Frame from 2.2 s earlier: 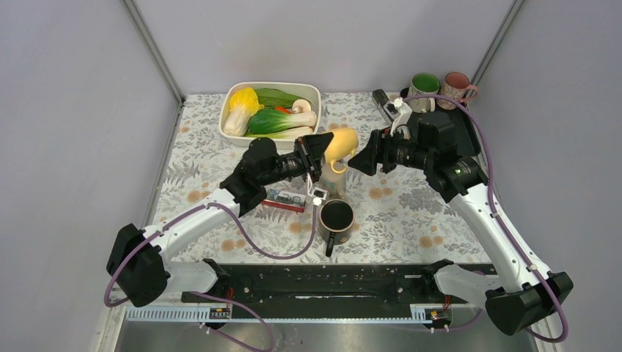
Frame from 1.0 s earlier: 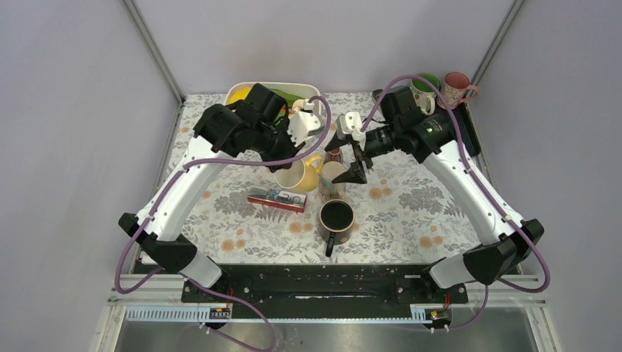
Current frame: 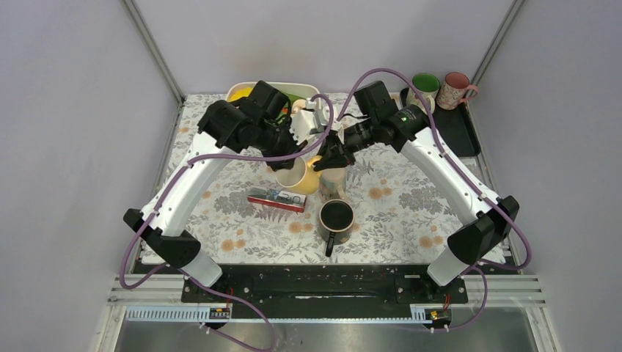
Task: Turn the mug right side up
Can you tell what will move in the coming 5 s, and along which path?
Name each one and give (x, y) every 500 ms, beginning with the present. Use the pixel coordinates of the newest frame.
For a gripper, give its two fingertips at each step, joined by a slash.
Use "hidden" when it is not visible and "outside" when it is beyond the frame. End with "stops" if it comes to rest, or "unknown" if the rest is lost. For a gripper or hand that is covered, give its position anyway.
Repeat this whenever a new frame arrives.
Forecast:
yellow mug: (299, 175) (324, 157) (392, 110) (442, 100) (452, 99) (447, 105) (448, 108) (452, 109) (458, 110) (456, 110) (451, 108)
robot's left gripper: (291, 163)/(293, 167) (280, 139)/(293, 161) (265, 116)/(286, 142) (242, 134)/(267, 148) (221, 133)/(248, 142) (217, 128)/(245, 136) (216, 128)/(244, 135) (216, 128)/(244, 135) (217, 127)/(244, 135) (216, 123)/(244, 131) (216, 122)/(244, 130)
robot's right gripper: (314, 169)/(313, 165) (330, 162)/(331, 159) (382, 114)/(384, 112) (457, 103)/(460, 103) (457, 104)/(460, 104) (453, 109)/(456, 108) (455, 112)/(458, 110) (461, 114)/(465, 113) (463, 116)/(467, 116) (461, 114)/(464, 115) (456, 109)/(459, 110)

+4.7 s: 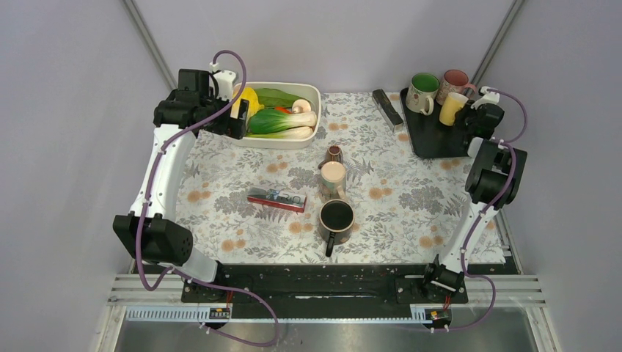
robot's left gripper: (216, 123)/(244, 131) (215, 122)/(243, 130) (214, 121)/(242, 129) (213, 121)/(241, 128) (212, 120)/(240, 128) (210, 119)/(239, 127) (208, 116)/(238, 124) (231, 120)/(257, 132) (237, 135)/(263, 148) (230, 160)/(257, 168) (228, 166)/(255, 169)
robot's right gripper: (457, 113)/(460, 114) (454, 110)/(458, 110) (453, 111)/(456, 112) (453, 113)/(459, 113) (455, 117)/(464, 118) (457, 114)/(467, 114) (455, 116)/(465, 116) (456, 118)/(482, 118) (422, 108)/(450, 109) (344, 190)/(371, 179) (328, 233)/(356, 223)

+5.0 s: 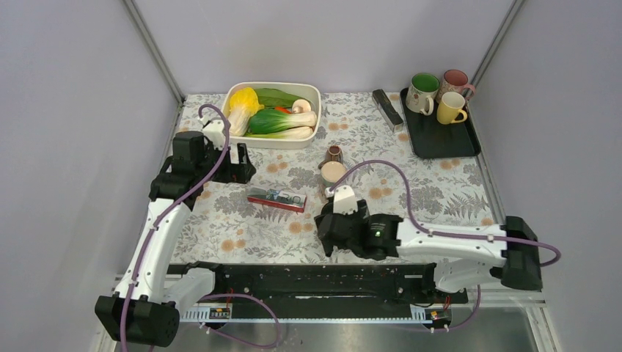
black patterned mug with red interior: (336, 223) (336, 222) (336, 219) (331, 219) (330, 217) (335, 216) (338, 212) (340, 209) (340, 205) (335, 209) (309, 211)
robot's left gripper: (228, 166)/(255, 169) (229, 166)/(256, 169) (231, 166)/(257, 170) (240, 170)/(264, 177) (252, 181)/(271, 199) (285, 196)/(280, 224) (323, 213)/(316, 230) (331, 201)/(325, 215) (339, 198)/(338, 199) (336, 201)/(335, 202) (319, 192)/(318, 194)
robot's right gripper: (327, 236)/(354, 226) (328, 243)/(355, 234) (342, 242)/(347, 240) (341, 244)/(345, 242) (337, 239)/(341, 238) (340, 236)/(343, 236) (340, 232)/(343, 233) (339, 230)/(342, 230) (338, 231)/(341, 233) (342, 231)/(356, 232) (352, 222)/(366, 203)

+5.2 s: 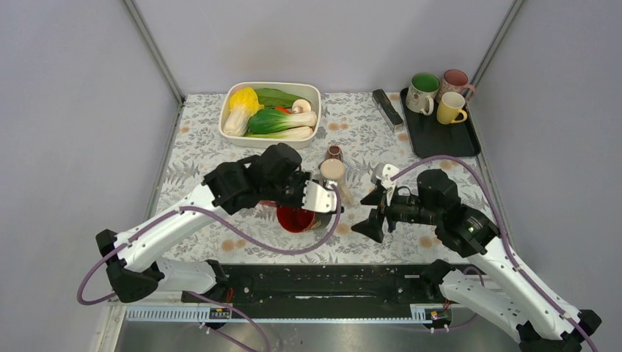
black patterned mug with red interior: (300, 212) (299, 229) (298, 235) (298, 235) (300, 234) (303, 229) (311, 223) (320, 200) (337, 123) (388, 121) (428, 124)
robot's left gripper: (306, 191)/(306, 194) (290, 215)/(291, 218) (292, 214)/(293, 216) (295, 214)/(295, 217) (299, 213)/(299, 216) (299, 208)/(299, 211) (292, 187)/(296, 205) (265, 161)/(281, 186) (231, 153)/(257, 174) stops
robot's right gripper: (351, 227)/(359, 202) (338, 232)/(335, 202) (324, 227)/(319, 203) (328, 232)/(322, 202) (327, 227)/(324, 200) (325, 223)/(324, 217) (334, 231)/(335, 227) (331, 214)/(333, 210) (353, 132)/(357, 129) (418, 111)/(423, 111) (431, 130)/(436, 130)

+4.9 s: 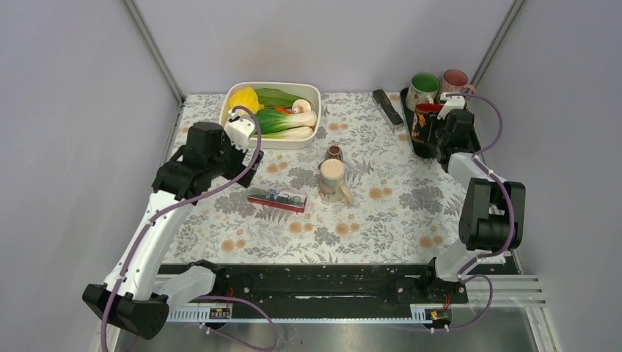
tall cream patterned mug: (333, 181) (333, 181) (333, 181) (333, 181) (333, 181) (333, 181) (333, 181) (333, 181) (332, 184) (322, 173) (316, 158)
robot's left gripper: (228, 154)/(255, 170) (228, 155)/(255, 170) (228, 155)/(255, 170) (228, 155)/(254, 170) (228, 155)/(255, 170) (241, 157)/(265, 174) (246, 161)/(269, 177) (245, 162)/(268, 178) (245, 163)/(268, 180) (233, 167)/(252, 192) (257, 158)/(259, 173)
robot's right gripper: (431, 127)/(436, 127) (431, 130)/(435, 129) (435, 144)/(445, 141) (432, 139)/(442, 136) (424, 135)/(439, 131) (413, 112)/(442, 105) (345, 206)/(363, 189) (341, 206)/(357, 195) (340, 193)/(344, 191) (324, 187)/(327, 186) (321, 177)/(322, 176)

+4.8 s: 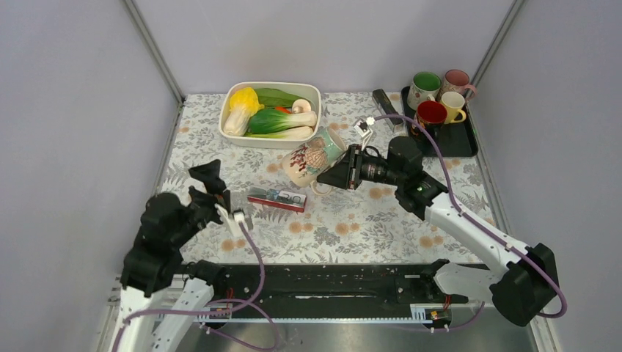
tall cream patterned mug: (313, 159) (319, 157) (320, 155) (315, 151) (292, 172) (276, 201) (285, 216) (286, 215) (307, 198) (378, 132) (462, 108)
robot's left gripper: (222, 160)/(231, 189) (279, 168)/(284, 171) (292, 150)/(294, 154) (298, 153)/(299, 153) (283, 163)/(282, 164) (268, 187)/(268, 190) (275, 203)/(275, 205) (276, 204)/(277, 205) (265, 174)/(279, 192) (237, 155)/(261, 174) (240, 165)/(264, 180)
robot's right gripper: (318, 178)/(319, 177) (323, 177)/(323, 176) (321, 176)/(322, 175) (315, 173)/(316, 172) (322, 181)/(334, 175) (324, 203)/(332, 181) (312, 227)/(307, 197) (304, 218)/(303, 212) (318, 206)/(318, 201) (378, 144)/(383, 142) (466, 115)/(471, 115)

